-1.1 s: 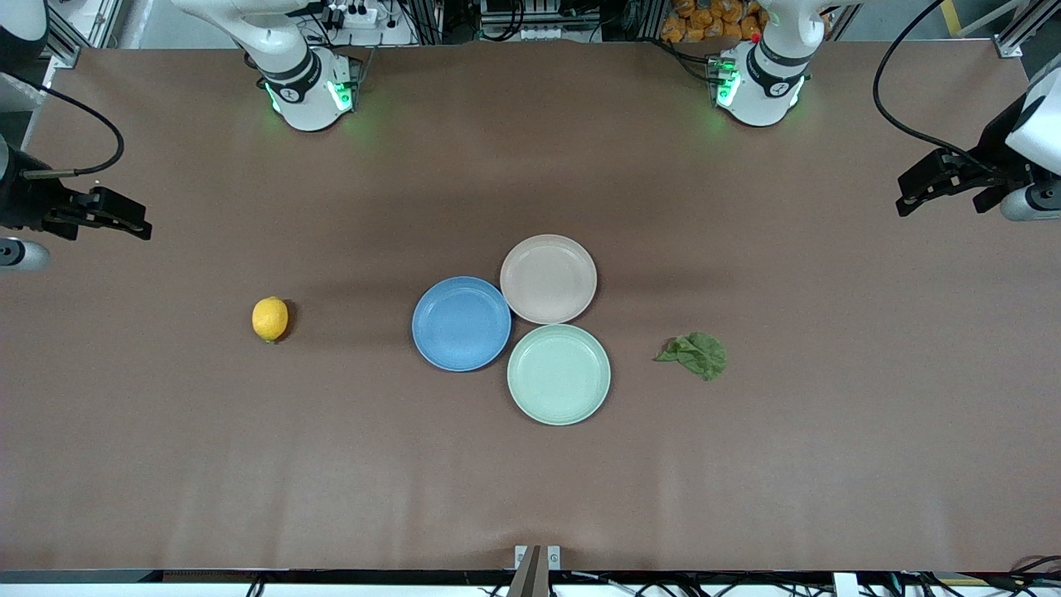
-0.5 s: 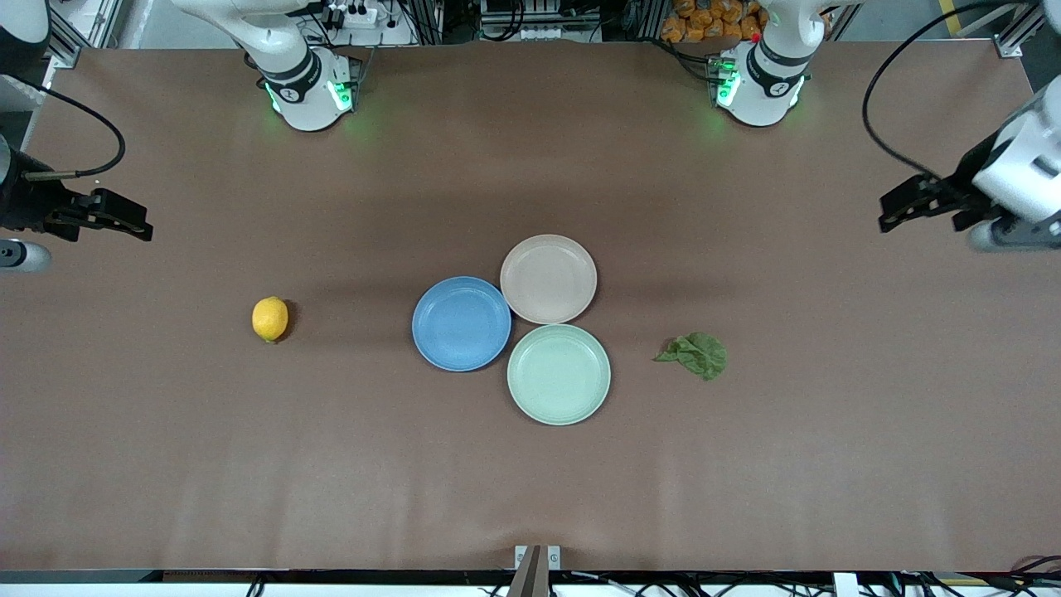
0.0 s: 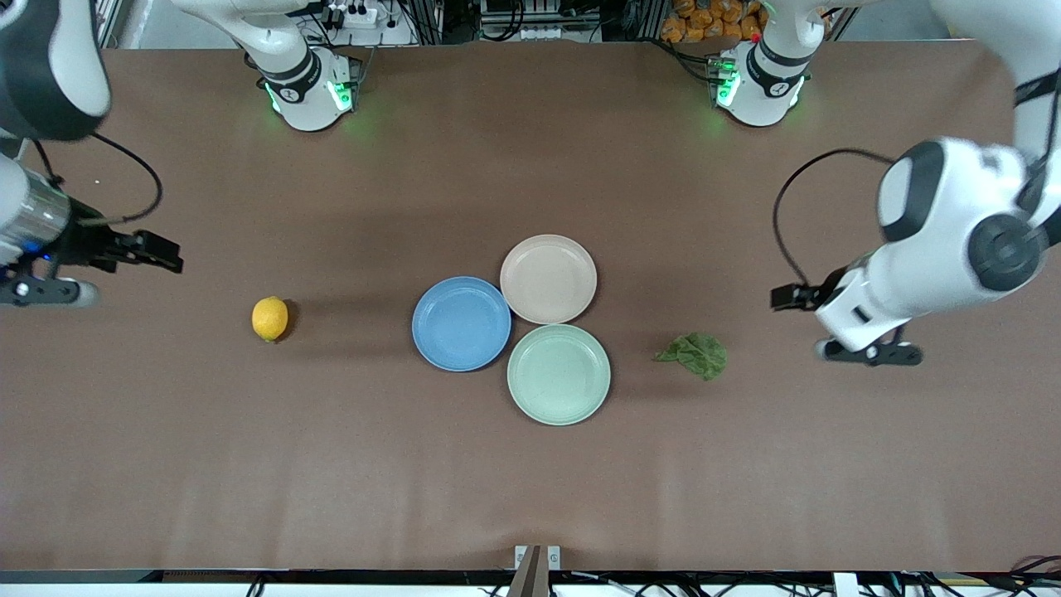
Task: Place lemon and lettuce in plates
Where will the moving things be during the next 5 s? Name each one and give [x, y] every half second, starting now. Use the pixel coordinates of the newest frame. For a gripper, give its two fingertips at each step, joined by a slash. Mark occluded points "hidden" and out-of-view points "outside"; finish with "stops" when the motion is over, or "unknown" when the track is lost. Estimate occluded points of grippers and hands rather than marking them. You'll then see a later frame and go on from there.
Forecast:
yellow lemon: [270, 318] [270, 318] [270, 318] [270, 318] [270, 318] [301, 319] [362, 320] [434, 320] [460, 320] stops
green lettuce leaf: [695, 355] [695, 355] [695, 355] [696, 355] [698, 355] [699, 356] [700, 359] [702, 364] [699, 366] [680, 359] [660, 352]
robot's left gripper: [776, 307]/[830, 310] [709, 343]/[753, 333] [685, 354]/[723, 337] [689, 355]/[712, 344] [697, 354]/[700, 353] [698, 355]/[699, 354] [700, 359]/[702, 358] [702, 364]/[704, 363] [701, 367]/[702, 366] [681, 364]/[683, 363] [633, 340]/[635, 340]
robot's right gripper: [121, 268]/[181, 269] [175, 290]/[223, 293] [225, 312]/[269, 313] [239, 314]/[281, 316] [260, 315]/[287, 317] [270, 315]/[297, 317] [352, 314]/[381, 319] [432, 311]/[460, 317] [448, 312]/[475, 318] [440, 315]/[481, 324] [390, 327]/[434, 341]

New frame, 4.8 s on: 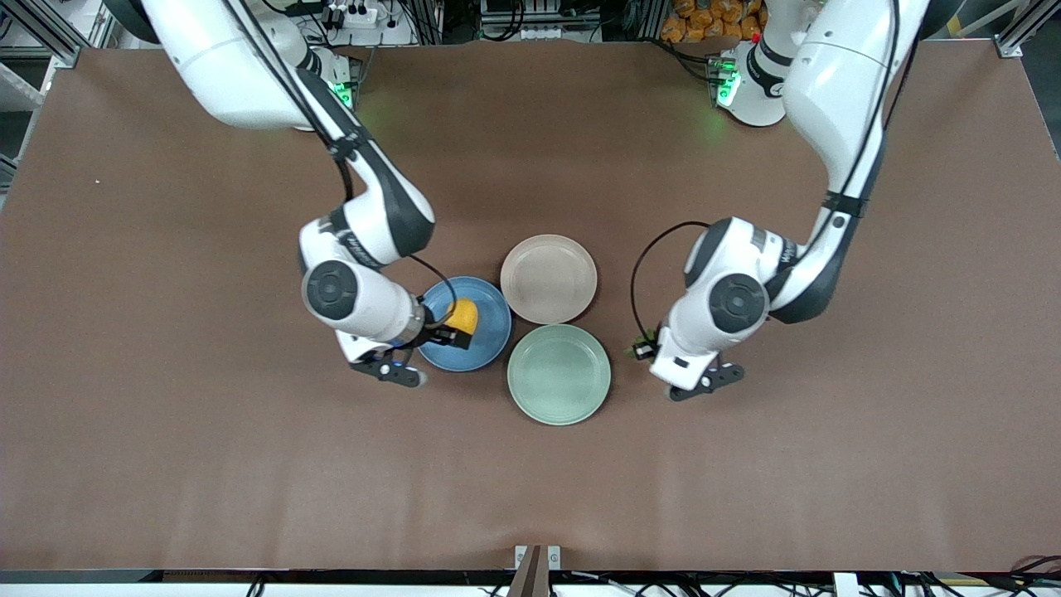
green lettuce leaf: [660, 352] hidden hidden [549, 290] stops
robot's left gripper: [655, 351]/[657, 350] [590, 319]/[592, 319] [554, 291]/[556, 290] [538, 277]/[551, 269] [575, 301]/[624, 282] [701, 297]/[762, 281] [829, 256]/[899, 248] [869, 219]/[938, 212] [875, 202]/[945, 194] stops
robot's right gripper: [419, 331]/[462, 342] [321, 310]/[370, 322] [202, 266]/[260, 276] [104, 222]/[170, 227] [89, 217]/[156, 220] [90, 209]/[158, 213] [89, 202]/[157, 205] [89, 197]/[157, 200] [87, 202]/[156, 205] stops

